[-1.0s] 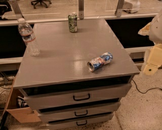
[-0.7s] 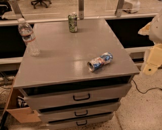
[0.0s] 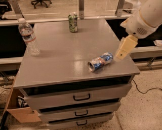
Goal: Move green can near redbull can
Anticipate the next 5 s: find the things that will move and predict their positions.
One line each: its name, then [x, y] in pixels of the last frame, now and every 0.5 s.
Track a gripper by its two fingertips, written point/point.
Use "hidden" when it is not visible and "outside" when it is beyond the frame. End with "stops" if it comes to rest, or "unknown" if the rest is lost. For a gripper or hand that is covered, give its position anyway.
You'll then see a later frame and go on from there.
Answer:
robot gripper: [116, 60]/[117, 53] [100, 45]/[100, 39] [93, 41]/[94, 35] [88, 40]/[90, 34] [80, 37]/[82, 31] [73, 34]/[75, 29] [69, 31]/[72, 26] [68, 28]/[71, 23] [67, 24]/[70, 21] [68, 23]/[71, 20] [68, 22]/[71, 19]

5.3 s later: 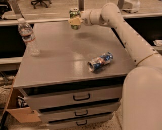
green can: [75, 19] [77, 20] [78, 21] [84, 23] [89, 27] [95, 31] [98, 35] [101, 39] [102, 41] [102, 43] [102, 44]
robot gripper: [69, 22]/[72, 19] [70, 23]/[73, 19] [72, 24]/[75, 20] [77, 26]/[80, 22] [82, 30]/[85, 26] [87, 35]/[90, 30] [91, 38]/[94, 34] [94, 42]/[97, 37] [94, 44]/[97, 38] [96, 44]/[99, 39] [101, 43]/[104, 38]

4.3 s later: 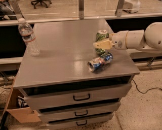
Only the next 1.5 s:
robot gripper: [94, 45]/[97, 39] [99, 44]/[102, 38] [104, 42]/[107, 37] [107, 41]/[111, 36]

